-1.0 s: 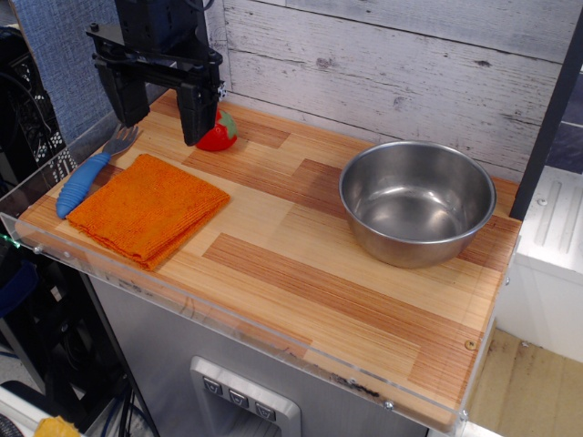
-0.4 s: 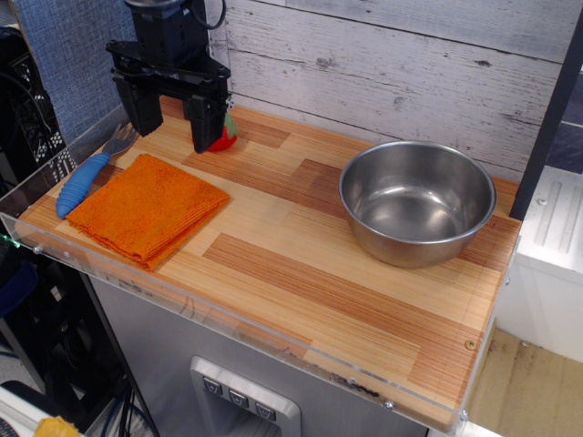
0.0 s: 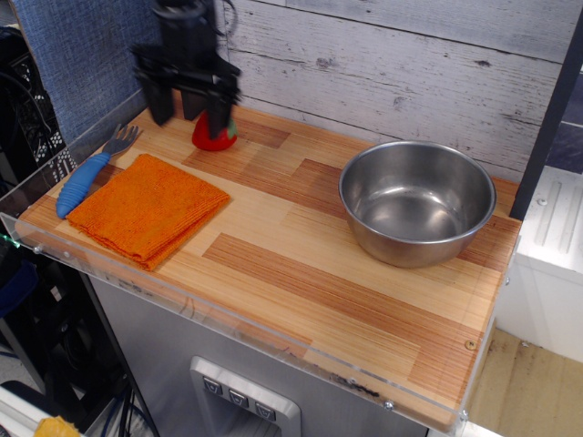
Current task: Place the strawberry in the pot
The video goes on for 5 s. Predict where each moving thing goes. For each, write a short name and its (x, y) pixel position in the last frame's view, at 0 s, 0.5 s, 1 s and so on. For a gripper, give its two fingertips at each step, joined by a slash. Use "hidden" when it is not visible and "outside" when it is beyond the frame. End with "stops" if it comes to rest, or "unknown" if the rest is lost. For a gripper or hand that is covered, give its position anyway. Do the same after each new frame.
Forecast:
red toy strawberry: (215, 130) (219, 129) (223, 132) (227, 127) (236, 107) (353, 139) (443, 182) (439, 183) (436, 182) (431, 182) (417, 187)
steel pot: (417, 203) (417, 203) (417, 203) (417, 203) (417, 203) (417, 203) (417, 203) (419, 200) (425, 186) (428, 176) (416, 180)
black robot gripper: (163, 121)/(216, 137) (196, 126)/(246, 140) (205, 124)/(251, 137) (209, 120)/(250, 132) (215, 103)/(261, 111) (332, 129)/(384, 143) (415, 170)/(475, 192) (408, 173)/(471, 194) (405, 180)/(468, 198) (398, 183)/(460, 200) (375, 173)/(440, 190)

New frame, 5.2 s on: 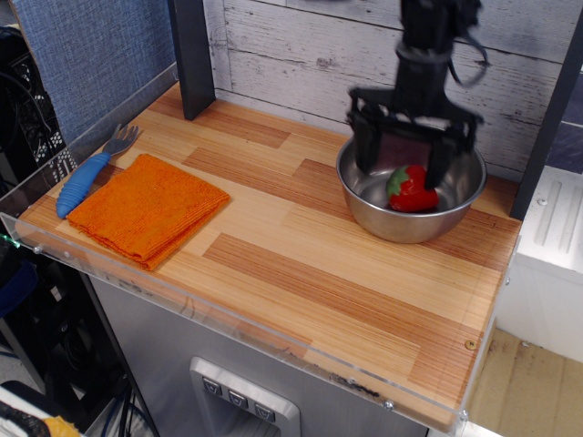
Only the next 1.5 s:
black robot gripper: (366, 169)/(432, 186) (339, 116)/(407, 131) (311, 93)/(382, 109) (289, 74)/(361, 91)

